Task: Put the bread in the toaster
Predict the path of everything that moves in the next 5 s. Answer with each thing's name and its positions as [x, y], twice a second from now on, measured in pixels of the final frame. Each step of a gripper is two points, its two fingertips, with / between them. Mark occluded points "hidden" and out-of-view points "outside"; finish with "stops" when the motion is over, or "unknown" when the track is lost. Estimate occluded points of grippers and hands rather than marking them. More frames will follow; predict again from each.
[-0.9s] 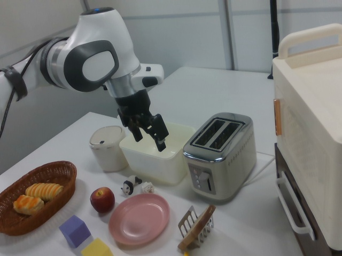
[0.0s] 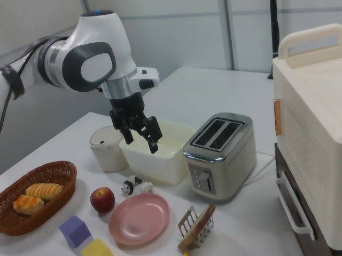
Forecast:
slice of bread: [197, 229] [197, 229] [197, 229] [197, 229] [197, 232] [198, 221] [199, 201] [200, 180] [195, 148] [191, 118] [195, 115]
metal toast rack: [196, 228] [196, 228] [196, 228] [196, 228] [196, 230] [200, 230] [205, 230] [210, 230] stops
gripper: [155, 151]/[132, 143] [167, 158]/[143, 151] [192, 183]/[163, 174] [217, 208]/[187, 199] [223, 224]/[198, 217] [213, 227]/[205, 225] [209, 210]/[204, 209] [200, 176]/[196, 175] [191, 140]/[187, 139] [186, 117]/[183, 116] [191, 110]/[188, 109]

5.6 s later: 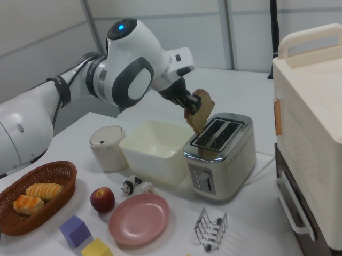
slice of bread: [199, 111] [202, 114] [206, 116] [210, 117] [206, 119] [203, 122] [206, 125] [208, 129] [210, 132] stops
gripper: [195, 112]/[192, 111] [198, 116]/[195, 115] [203, 118]/[200, 117] [207, 118]/[204, 116] [201, 116]/[198, 115] [199, 121]/[196, 121] [197, 126]/[194, 125] [202, 130]/[188, 126] [203, 129]/[185, 124] [192, 136]/[170, 129] [179, 146]/[157, 139]

